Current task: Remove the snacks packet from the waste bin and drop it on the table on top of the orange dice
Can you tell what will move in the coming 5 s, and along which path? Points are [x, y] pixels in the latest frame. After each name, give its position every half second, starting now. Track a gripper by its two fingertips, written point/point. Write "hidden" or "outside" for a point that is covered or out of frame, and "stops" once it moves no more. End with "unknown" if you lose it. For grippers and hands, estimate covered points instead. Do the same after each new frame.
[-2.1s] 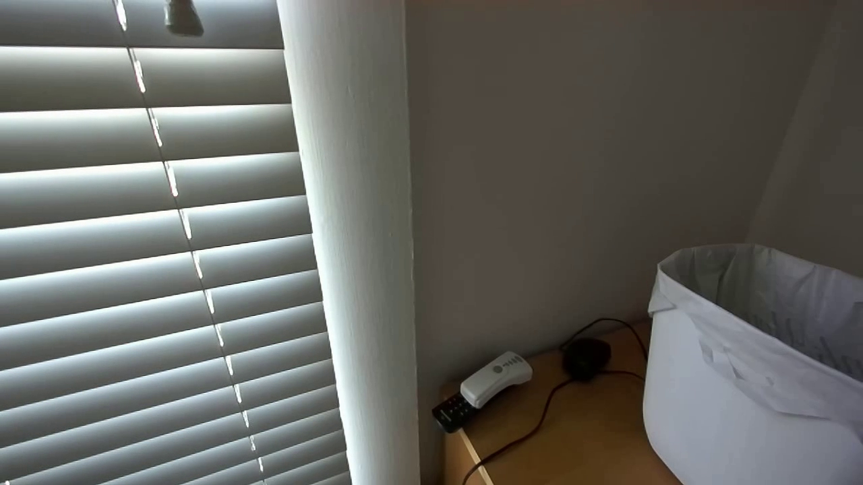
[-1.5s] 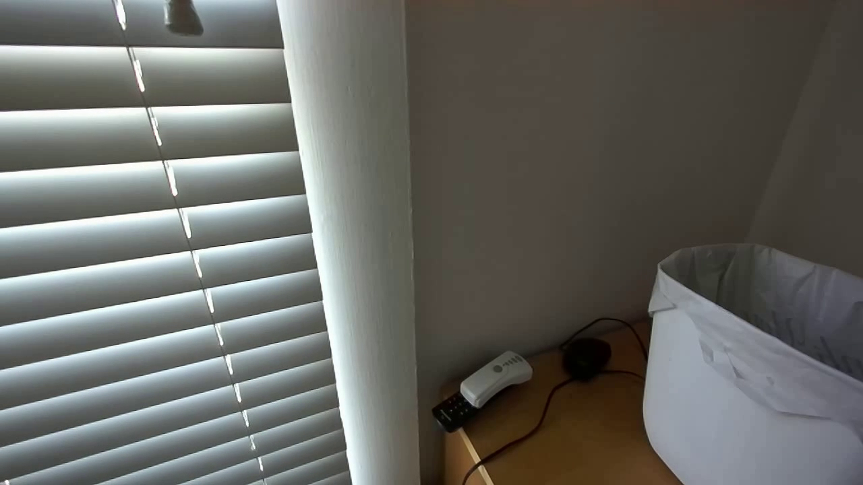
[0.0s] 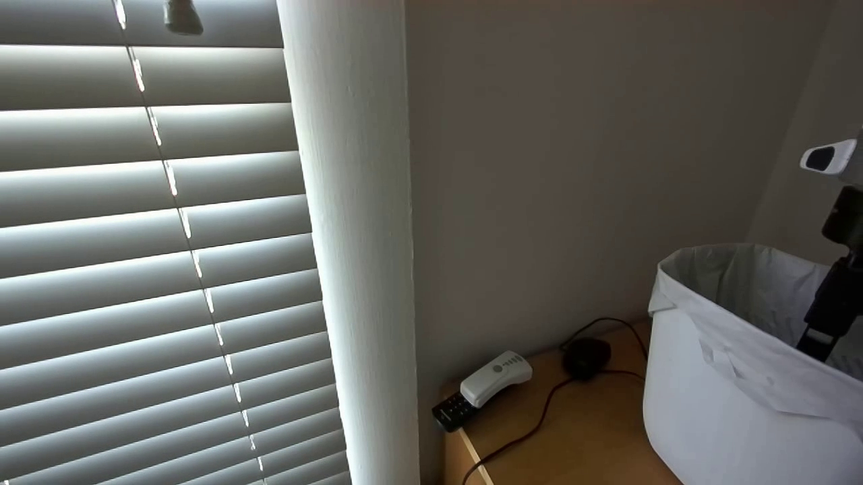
gripper: [826, 333]/[807, 360] [819, 345]/[800, 375] [819, 345]/[800, 375] [806, 357]/[787, 387] [766, 359]/[745, 390] [744, 367]/[723, 399] [736, 382]/[720, 407] [724, 381]/[719, 388] [723, 381]/[722, 383] [722, 379]/[721, 380] [722, 350]/[722, 350]

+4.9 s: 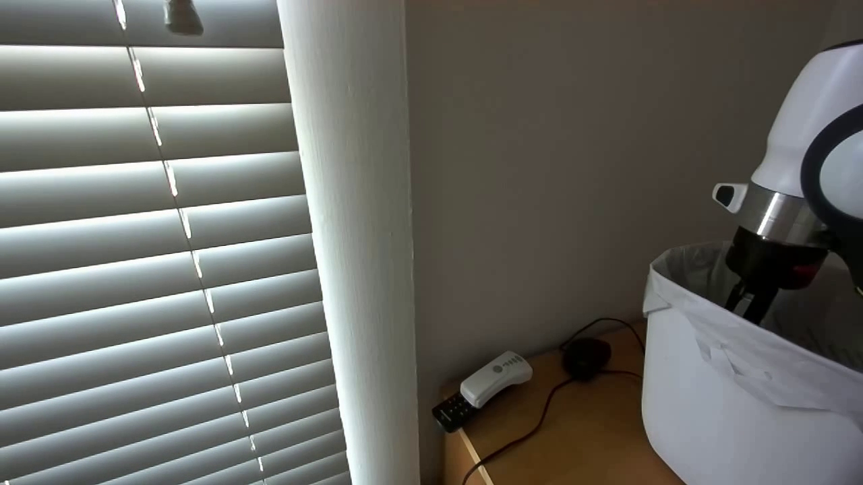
orange and silver snack packet: hidden hidden hidden hidden hidden hidden hidden hidden [779, 327] [783, 305] [790, 268]
gripper: [721, 354]/[721, 354] [731, 343]/[730, 343] [740, 365]/[727, 383] [728, 364]/[709, 393] [722, 380]/[715, 390] [722, 385]/[721, 385] [721, 366]/[721, 366] [731, 336]/[730, 336] [746, 301]/[746, 301] [755, 274]/[755, 274] [752, 252]/[752, 252]

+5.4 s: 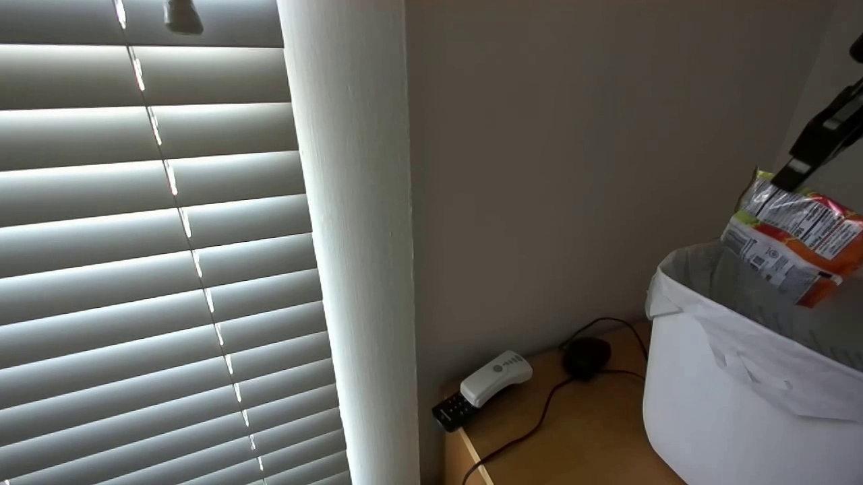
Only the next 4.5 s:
orange and silver snack packet: [796, 238] [840, 210] [860, 205] hidden hidden hidden hidden hidden hidden hidden
gripper: [781, 189]/[780, 189] outside outside outside outside outside outside outside outside outside

